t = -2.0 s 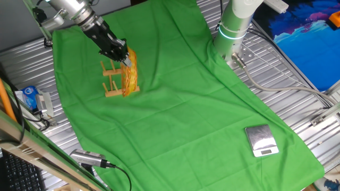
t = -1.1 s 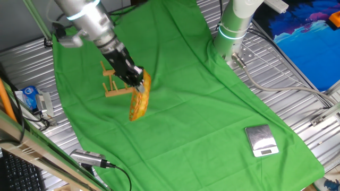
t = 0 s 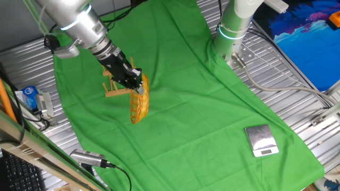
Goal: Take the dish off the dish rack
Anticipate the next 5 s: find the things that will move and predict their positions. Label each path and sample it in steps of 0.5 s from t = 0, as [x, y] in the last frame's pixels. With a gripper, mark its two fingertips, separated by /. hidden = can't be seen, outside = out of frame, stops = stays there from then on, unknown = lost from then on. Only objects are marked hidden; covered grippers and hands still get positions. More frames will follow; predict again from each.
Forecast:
oval woven basket dish: [140, 99] [141, 102] [142, 108] [144, 114] [141, 117] [140, 119] [141, 119] [141, 121] [144, 125] [145, 128] [145, 132]
gripper: [142, 92]/[141, 92] [143, 93]/[143, 93] [149, 107]/[148, 107] [150, 113]/[150, 112] [147, 117]/[146, 117] [145, 120]/[145, 120] [146, 120]/[145, 120] [146, 120]/[146, 120] [150, 120]/[149, 120] [153, 130]/[153, 129] [154, 134]/[153, 134]

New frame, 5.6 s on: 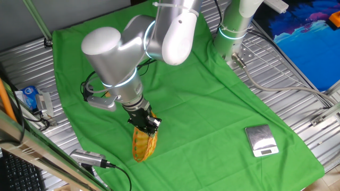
oval woven basket dish: [145, 136] [144, 136] [144, 137] [150, 139] [157, 140] stops
gripper: [152, 135]/[152, 135] [152, 136]/[151, 136] [152, 136]/[151, 136] [152, 137]/[151, 136] [155, 136]/[147, 134] [151, 124]/[146, 124] [148, 120]/[148, 120] [149, 120]/[149, 120] [148, 120]/[148, 120] [141, 119]/[141, 119] [128, 111]/[128, 111]

